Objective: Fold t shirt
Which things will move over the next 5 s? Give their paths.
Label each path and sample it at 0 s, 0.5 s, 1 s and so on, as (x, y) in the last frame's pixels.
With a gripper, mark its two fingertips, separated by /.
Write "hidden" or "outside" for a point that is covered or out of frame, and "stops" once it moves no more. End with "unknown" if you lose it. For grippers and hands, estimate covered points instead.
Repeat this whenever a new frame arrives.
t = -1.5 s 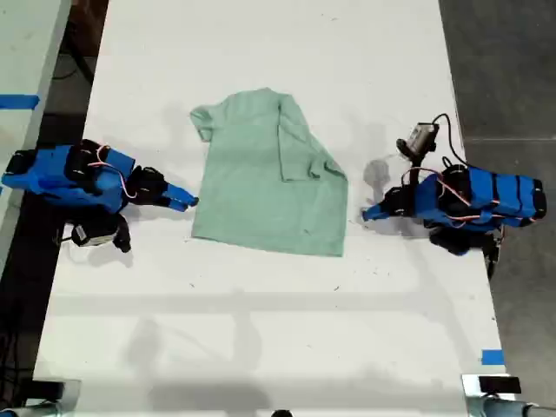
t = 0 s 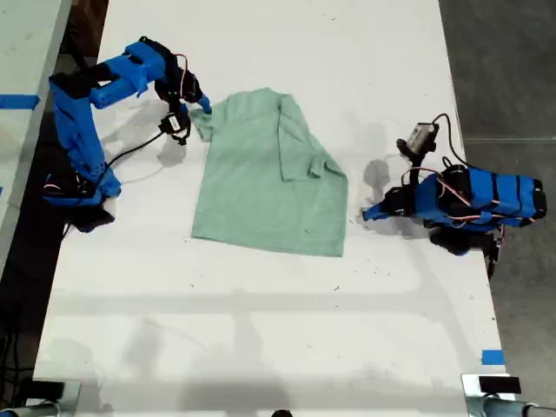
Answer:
robot's left gripper: (195, 103)/(209, 103) (195, 101)/(196, 101) (264, 120)/(264, 120) (223, 71)/(225, 71) (188, 146)/(188, 146) (191, 178)/(191, 178) stops

